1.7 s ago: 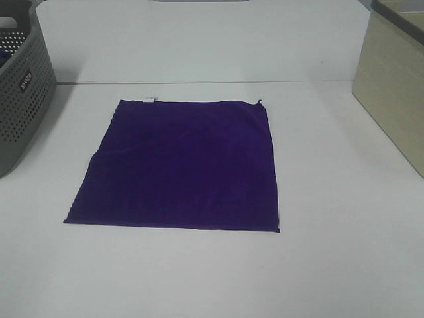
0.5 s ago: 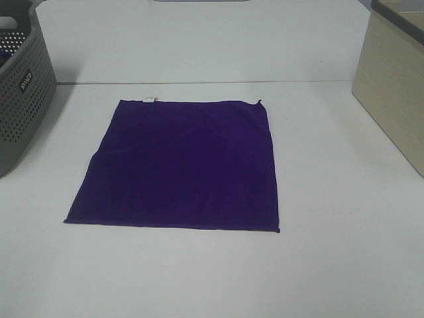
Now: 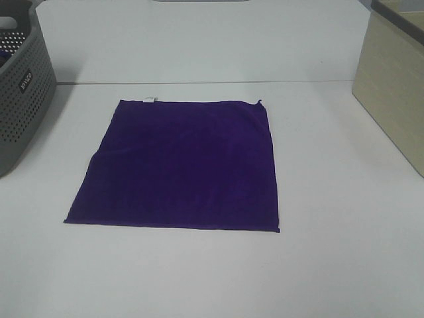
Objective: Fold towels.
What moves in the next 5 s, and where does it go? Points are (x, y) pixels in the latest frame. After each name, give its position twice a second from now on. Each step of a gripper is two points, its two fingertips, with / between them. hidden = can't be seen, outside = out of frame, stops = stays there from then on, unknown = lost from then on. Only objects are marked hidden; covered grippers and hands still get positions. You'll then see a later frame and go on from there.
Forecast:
left gripper: outside outside outside outside outside outside outside outside (83, 187)/(43, 199) (83, 190)/(44, 205) (85, 192)/(48, 210)
right gripper: outside outside outside outside outside outside outside outside (295, 159)/(334, 191) (290, 172)/(329, 203) (282, 184)/(322, 213)

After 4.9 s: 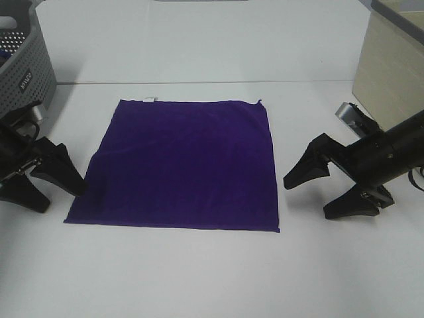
purple towel: (184, 168) (183, 167) (183, 167) (187, 165) (191, 165) (189, 167) (188, 163) (190, 155) (192, 147) (193, 142) (194, 144)
left gripper: (82, 192)/(46, 210) (100, 194)/(64, 209) (119, 197)/(82, 209) (136, 206)/(115, 213) (140, 217)/(136, 219) (123, 217)/(118, 219) (113, 200)/(108, 201) (124, 171)/(119, 171) (134, 141)/(130, 141) (141, 127)/(137, 127) (144, 130)/(139, 130)
right gripper: (285, 184)/(325, 213) (261, 185)/(300, 212) (238, 187)/(274, 211) (236, 201)/(255, 213) (245, 217)/(250, 216) (254, 207)/(259, 207) (260, 183)/(265, 183) (257, 160)/(262, 159) (253, 136)/(258, 136) (252, 124)/(257, 123) (252, 125)/(259, 124)

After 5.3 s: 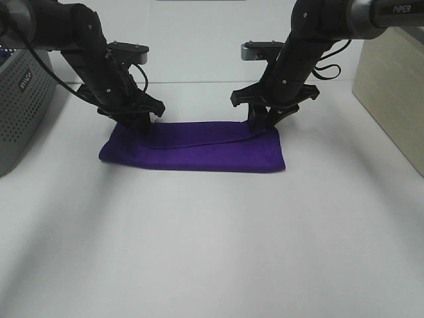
purple towel: (195, 146) (195, 146) (195, 146) (195, 146) (195, 146) (198, 146) (205, 146) (195, 142) (189, 138) (199, 139) (207, 140)
left gripper: (146, 132)/(138, 131) (138, 132)/(100, 121) (116, 123)/(81, 127) (111, 137)/(79, 144) (112, 139)/(81, 148) (126, 137)/(101, 146) (150, 140)/(139, 143) (144, 134)/(140, 134) (146, 121)/(142, 120) (178, 123)/(174, 123) (223, 123)/(205, 121)
right gripper: (252, 131)/(265, 129) (251, 106)/(286, 103) (256, 106)/(294, 104) (255, 107)/(294, 105) (255, 108)/(294, 106) (254, 108)/(293, 107) (252, 108)/(292, 108) (251, 108)/(291, 109) (253, 94)/(293, 96) (257, 69)/(299, 71) (260, 54)/(304, 57)

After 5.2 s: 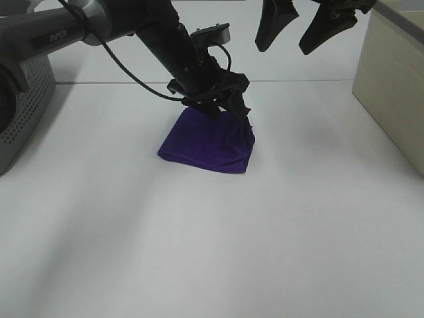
left gripper: (243, 120)/(217, 117) (201, 89)/(168, 85) (158, 57)/(119, 54) (123, 31)/(80, 26) (112, 16)/(67, 12) (112, 15)/(68, 11) (112, 26)/(68, 22) (107, 26)/(63, 19) (102, 25)/(58, 17) outside outside
right gripper: (261, 50)/(305, 54) (242, 60)/(279, 61) (223, 69)/(254, 68) (199, 95)/(219, 92) (187, 138)/(195, 134) (211, 146)/(216, 142) (231, 127)/(239, 125) (232, 96)/(252, 91) (232, 64)/(265, 58) (260, 54)/(303, 46) outside

